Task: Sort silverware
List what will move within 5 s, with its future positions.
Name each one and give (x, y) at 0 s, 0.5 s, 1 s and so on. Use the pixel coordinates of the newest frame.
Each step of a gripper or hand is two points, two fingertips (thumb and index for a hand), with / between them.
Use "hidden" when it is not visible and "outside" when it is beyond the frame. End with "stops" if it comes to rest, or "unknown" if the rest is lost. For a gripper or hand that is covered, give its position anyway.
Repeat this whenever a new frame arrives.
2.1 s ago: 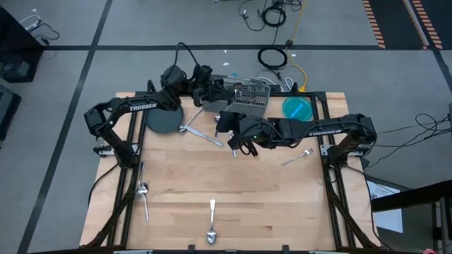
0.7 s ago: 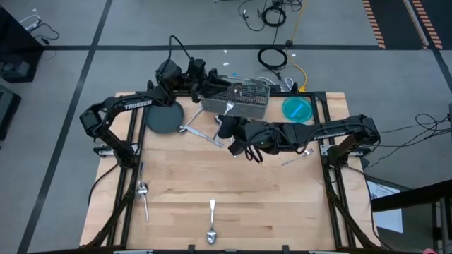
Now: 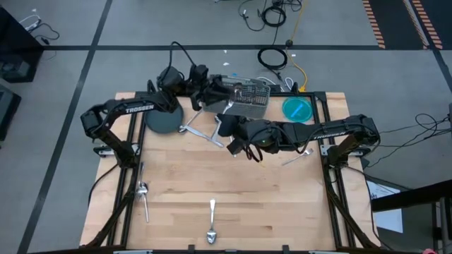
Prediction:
silver fork: (222, 121) (221, 122) (221, 109) (223, 92) (227, 91) hidden hidden hidden hidden (240, 85) (239, 84)
operator's hand: outside outside outside outside outside (214, 250)/(218, 247) outside (218, 248)/(226, 249) (213, 241)/(221, 242) (208, 238)/(218, 239) outside
robot's left gripper: (233, 92)/(228, 96) (233, 96)/(232, 96) (231, 86)/(231, 86) (225, 64)/(225, 64) (235, 71)/(235, 71) (244, 69)/(244, 69) (249, 83)/(250, 84) (251, 91)/(253, 94) (248, 93)/(249, 96) (243, 93)/(244, 96) (246, 80)/(247, 83)
robot's right gripper: (218, 115)/(218, 115) (217, 117)/(217, 117) (221, 110)/(220, 107) (247, 109)/(245, 98) (271, 112)/(277, 100) (272, 115)/(279, 103) (274, 119)/(280, 107) (274, 124)/(279, 112) stops

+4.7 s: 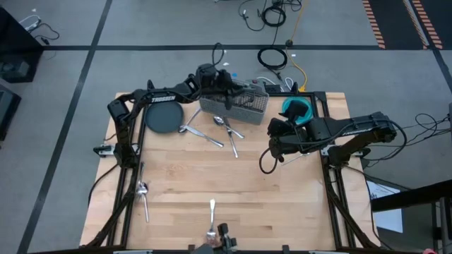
silver spoon: (228, 126) (228, 126) (228, 126) (228, 126) (228, 126) (227, 128) (227, 115) (232, 75) (228, 72) (226, 72) (223, 76)
robot's left gripper: (243, 87)/(244, 91) (245, 79)/(246, 82) (176, 59)/(177, 66) (157, 87)/(159, 91) (171, 100)/(173, 103) (173, 100)/(175, 103) (173, 100)/(175, 103) (174, 86)/(176, 90) (174, 84)/(176, 88) (178, 85)/(180, 89) (205, 70)/(207, 73)
robot's right gripper: (273, 127)/(279, 114) (273, 127)/(280, 115) (244, 136)/(250, 125) (230, 132)/(235, 122) (230, 133)/(235, 124) (230, 134)/(231, 134) (225, 131)/(225, 131) (241, 77)/(241, 77) (226, 79)/(226, 79) (225, 80)/(225, 80) (222, 84)/(222, 84)

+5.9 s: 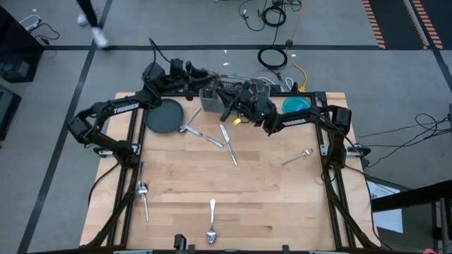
silver table knife: (228, 144) (228, 144) (228, 144) (228, 144) (228, 144) (228, 144) (228, 144) (228, 144) (229, 143) (223, 156) (208, 185)
robot's left gripper: (212, 73)/(211, 79) (212, 75)/(212, 76) (210, 68)/(211, 68) (216, 69)/(216, 69) (226, 76)/(226, 76) (228, 82)/(230, 85) (224, 74)/(226, 78) (196, 74)/(199, 78) (197, 80)/(200, 84) (199, 87)/(201, 91) (212, 107)/(214, 110)
robot's right gripper: (217, 88)/(217, 88) (215, 92)/(215, 92) (222, 96)/(226, 90) (253, 86)/(265, 76) (259, 91)/(270, 80) (258, 96)/(268, 84) (252, 122)/(259, 111) (224, 142)/(231, 133) (230, 151)/(237, 146) (235, 156)/(235, 156) (235, 152)/(235, 152)

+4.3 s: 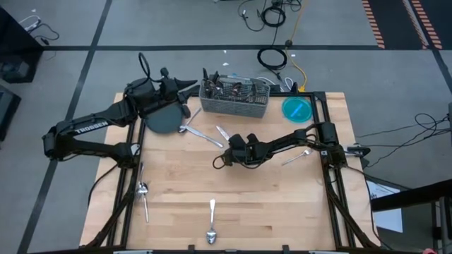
silver table knife: (230, 142) (212, 178) (202, 195) (196, 205) (196, 205) (198, 203) (204, 200) (209, 197) stops
robot's left gripper: (197, 81)/(200, 85) (204, 97)/(206, 101) (212, 125)/(212, 127) (184, 130)/(184, 130) (187, 136)/(187, 136) (186, 137)/(186, 138) (186, 139)/(186, 139) (187, 140)/(187, 140) (198, 159)/(198, 159) (179, 140)/(179, 141) (174, 132)/(174, 133)
robot's right gripper: (235, 152)/(235, 152) (236, 152)/(236, 151) (234, 172)/(234, 172) (223, 178)/(223, 178) (207, 195)/(207, 195) (192, 209)/(192, 209) (199, 203)/(199, 203) (213, 193)/(213, 193) (215, 187)/(215, 187) (219, 181)/(219, 181) (203, 205)/(203, 205)

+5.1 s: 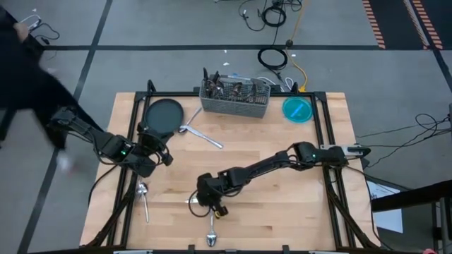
silver table knife: (210, 198) (215, 186) (228, 171) (233, 166) (234, 166) (232, 164) (232, 164) (235, 168) (237, 170) stops
robot's left gripper: (174, 133)/(174, 133) (175, 134)/(175, 134) (179, 136)/(179, 136) (197, 154)/(197, 155) (214, 154)/(214, 155) (226, 159)/(226, 159) (224, 153)/(224, 153) (224, 151)/(224, 151) (224, 155)/(224, 155) (226, 143)/(226, 144) (223, 157)/(222, 161)
robot's right gripper: (203, 204)/(203, 204) (212, 189)/(212, 189) (220, 170)/(220, 170) (232, 163)/(232, 163) (243, 167)/(243, 167) (242, 175)/(242, 175) (242, 175)/(242, 175) (250, 179)/(250, 179) stops

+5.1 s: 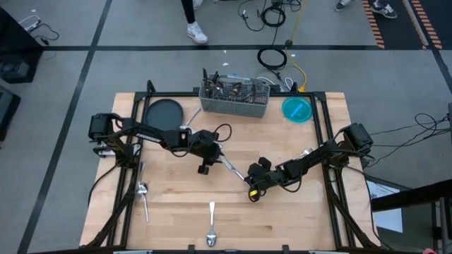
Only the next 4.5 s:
robot's left gripper: (224, 156)/(222, 162) (227, 155)/(222, 167) (229, 161)/(226, 168) (229, 161)/(229, 161) (231, 159)/(231, 159) (231, 160)/(231, 160) (233, 153)/(232, 158) (230, 155)/(225, 166) (232, 161)/(230, 165) (232, 156)/(232, 156)

